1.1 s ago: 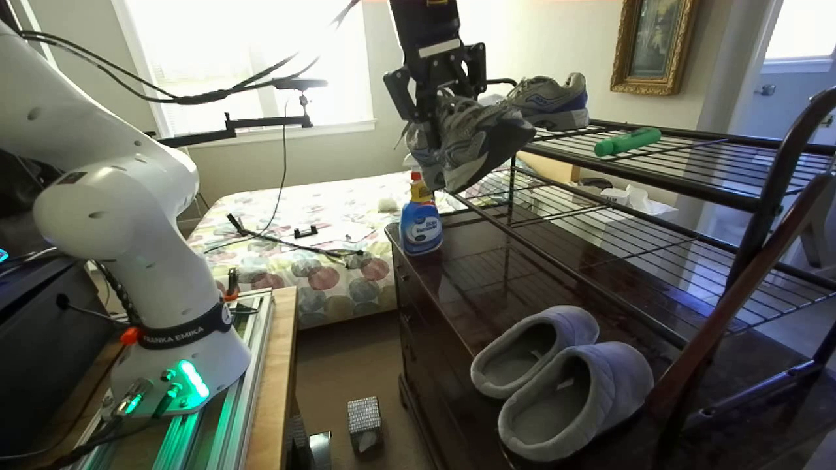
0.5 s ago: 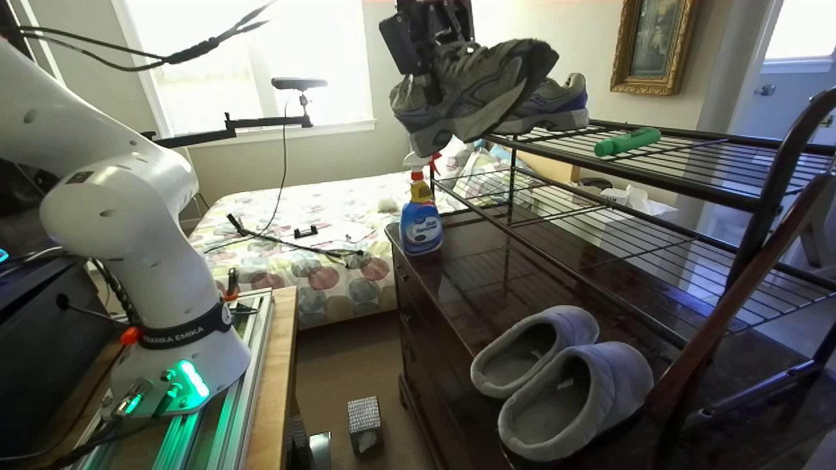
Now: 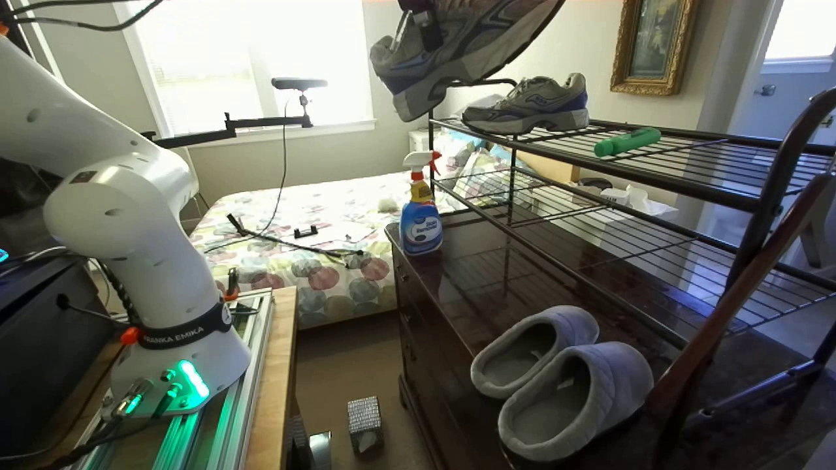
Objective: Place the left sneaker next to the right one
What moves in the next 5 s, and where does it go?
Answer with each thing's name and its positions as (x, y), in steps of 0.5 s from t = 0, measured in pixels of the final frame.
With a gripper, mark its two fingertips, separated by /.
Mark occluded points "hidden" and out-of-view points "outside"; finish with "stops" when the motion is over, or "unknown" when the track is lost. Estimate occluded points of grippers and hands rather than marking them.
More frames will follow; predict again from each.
gray and blue sneaker: (464, 44) (473, 47) (483, 42) (495, 44) (505, 47) (507, 65) (520, 72) (530, 79) (541, 84) (546, 90) (548, 104)
gripper: (455, 39)/(437, 48) (461, 45)/(445, 52) (466, 43)/(459, 43) (486, 32)/(486, 33) (487, 42)/(487, 43) (486, 67)/(490, 66) (500, 71)/(505, 69) (510, 82)/(515, 81) (521, 82)/(529, 81) (525, 87)/(533, 86) (535, 86)/(546, 85)

